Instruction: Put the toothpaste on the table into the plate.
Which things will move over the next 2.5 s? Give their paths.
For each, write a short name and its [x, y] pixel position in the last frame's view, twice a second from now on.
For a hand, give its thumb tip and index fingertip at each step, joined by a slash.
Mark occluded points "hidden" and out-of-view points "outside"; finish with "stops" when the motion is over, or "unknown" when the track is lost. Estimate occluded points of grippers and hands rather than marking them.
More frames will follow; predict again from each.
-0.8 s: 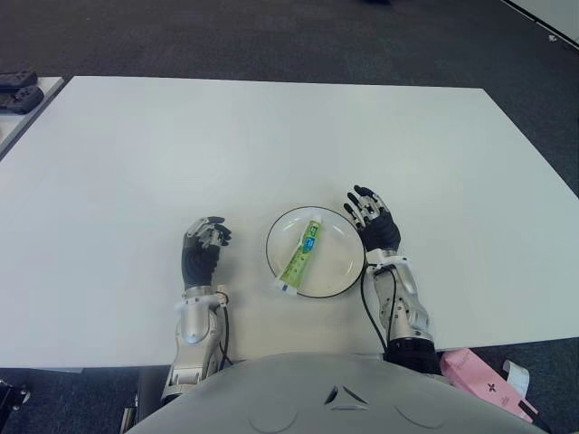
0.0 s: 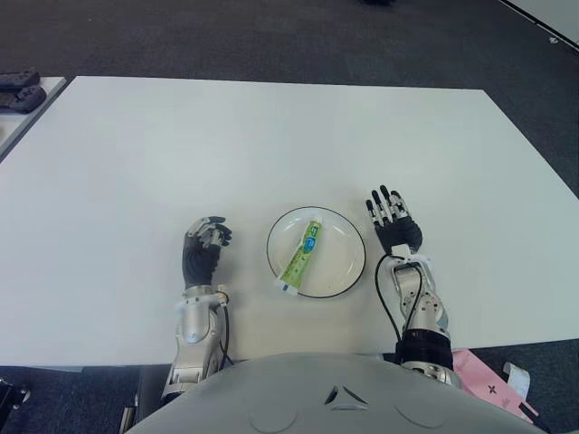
right robot hand: [394, 197]/[393, 192] [407, 197]/[404, 193] [407, 200]/[404, 196] [384, 209]/[379, 198] [374, 211]/[368, 198] [370, 208]/[362, 194]

